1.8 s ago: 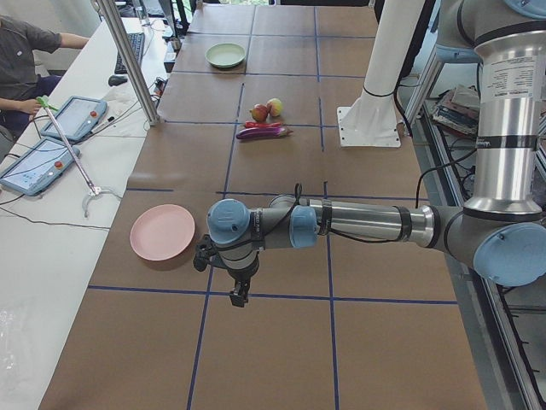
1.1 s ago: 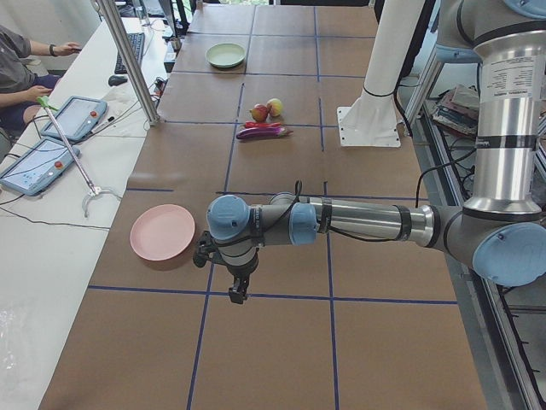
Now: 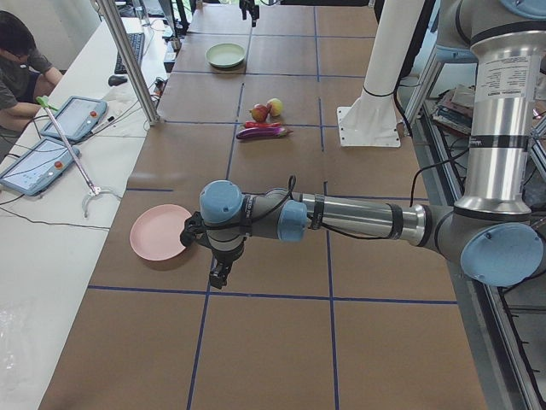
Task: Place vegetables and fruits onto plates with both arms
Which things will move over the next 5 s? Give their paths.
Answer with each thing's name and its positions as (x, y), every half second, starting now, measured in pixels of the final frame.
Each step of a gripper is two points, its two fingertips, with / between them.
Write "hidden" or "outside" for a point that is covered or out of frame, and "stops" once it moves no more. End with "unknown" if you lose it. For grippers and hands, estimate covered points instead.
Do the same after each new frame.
yellow peach: (275, 107) (275, 107) (275, 107) (274, 107) (274, 107) (270, 102) (254, 83) (233, 61) (228, 50) (236, 50) (236, 50)
robot's right gripper: (253, 31)/(244, 25) (262, 66)/(252, 58) (276, 98)/(266, 87) (279, 108)/(269, 96) (279, 112)/(269, 100) (276, 111)/(268, 101) (256, 86)/(250, 77) (230, 58)/(230, 49) (223, 53)/(223, 45) (235, 53)/(234, 47) (236, 52)/(235, 45)

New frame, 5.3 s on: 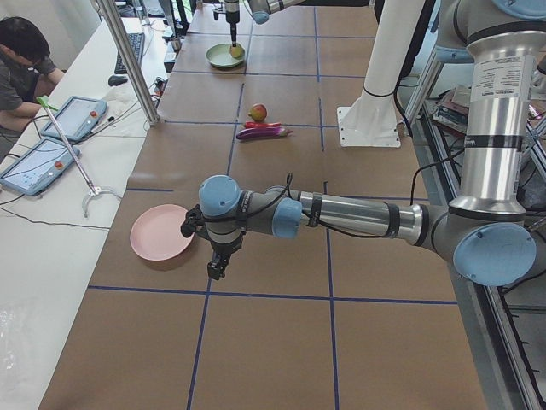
purple eggplant: (263, 132) hidden hidden hidden (264, 132) (266, 128) (267, 127) (268, 130) (248, 137) (210, 167) (186, 195)
robot's left gripper: (222, 274)/(237, 248) (225, 238)/(236, 215) (231, 192)/(238, 173) (243, 154)/(243, 139) (250, 145)/(249, 131) (254, 142)/(252, 128) (256, 142)/(254, 128) (256, 138)/(254, 131) (237, 142)/(236, 135) (189, 172)/(190, 166) (155, 212)/(157, 205)
robot's right gripper: (234, 49)/(234, 41) (233, 31)/(233, 24) (248, 15)/(246, 8) (252, 13)/(249, 6) stops

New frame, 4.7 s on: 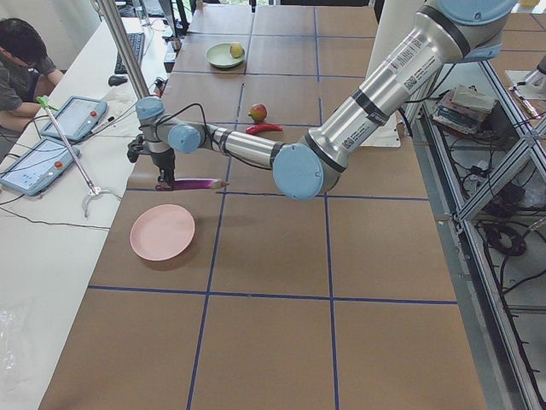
purple eggplant: (191, 184) (182, 203) (173, 221) (168, 231) stops
robot's left gripper: (170, 192)/(171, 185) (149, 221)/(152, 214) (144, 233)/(150, 219) (157, 235)/(164, 214) (179, 224)/(186, 201) (212, 215)/(217, 192) (216, 215)/(220, 192) stops
robot's right gripper: (253, 15)/(250, 8) (253, 15)/(250, 8) (253, 15)/(250, 8) (251, 21)/(247, 14) (248, 33)/(245, 27) (247, 60)/(245, 53) (254, 87)/(250, 77) (260, 106)/(255, 94) (260, 113)/(255, 100) (260, 119)/(255, 106) (261, 120)/(257, 109)

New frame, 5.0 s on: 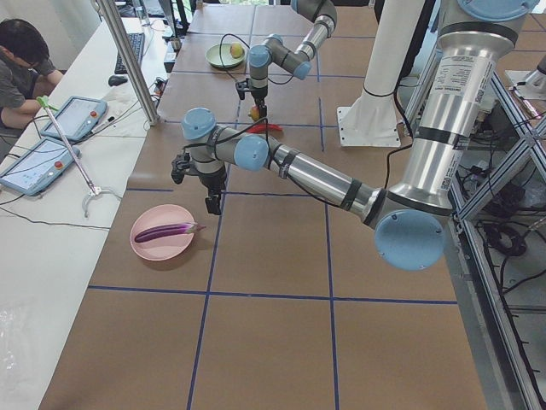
red pomegranate: (258, 113) (243, 99) (229, 70) (219, 48) (224, 52) stops
robot's left gripper: (218, 214)/(222, 191) (218, 213)/(222, 190) (218, 213)/(222, 190) (218, 213)/(223, 190) (218, 213)/(223, 190) (222, 206)/(228, 184) (232, 179)/(237, 160) (247, 148)/(248, 132) (251, 134)/(249, 119) (252, 135)/(249, 122) (255, 137)/(252, 127)
robot's right gripper: (261, 120)/(257, 109) (247, 107)/(244, 97) (224, 69)/(221, 61) (222, 53)/(218, 46) (227, 57)/(222, 49) (222, 42)/(218, 33) (233, 12)/(231, 4) (266, 9)/(264, 2) (273, 9)/(272, 3) stops

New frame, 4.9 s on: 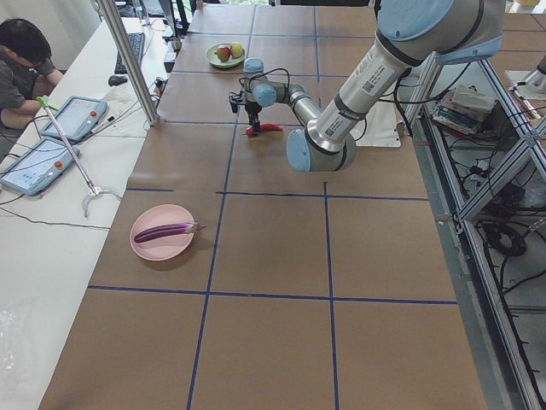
red chili pepper: (264, 128) (239, 138) (214, 148) (194, 170) (177, 205) (169, 221) stops
robot's left gripper: (255, 137)/(251, 125) (253, 135)/(252, 130) (220, 141)/(220, 137) (171, 180)/(172, 175) (153, 216)/(155, 211) (155, 219)/(161, 205) (178, 226)/(184, 205) (209, 245)/(217, 221) (228, 287)/(239, 258) (268, 326)/(273, 292) (263, 323)/(272, 291)

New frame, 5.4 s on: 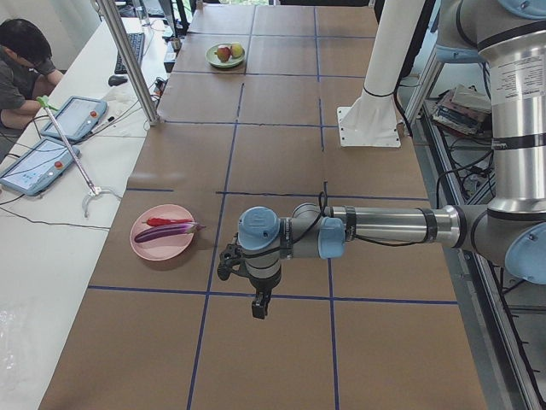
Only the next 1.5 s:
robot's left gripper: (263, 314)/(272, 283) (267, 305)/(275, 274) (266, 298)/(274, 268) (266, 297)/(274, 266)

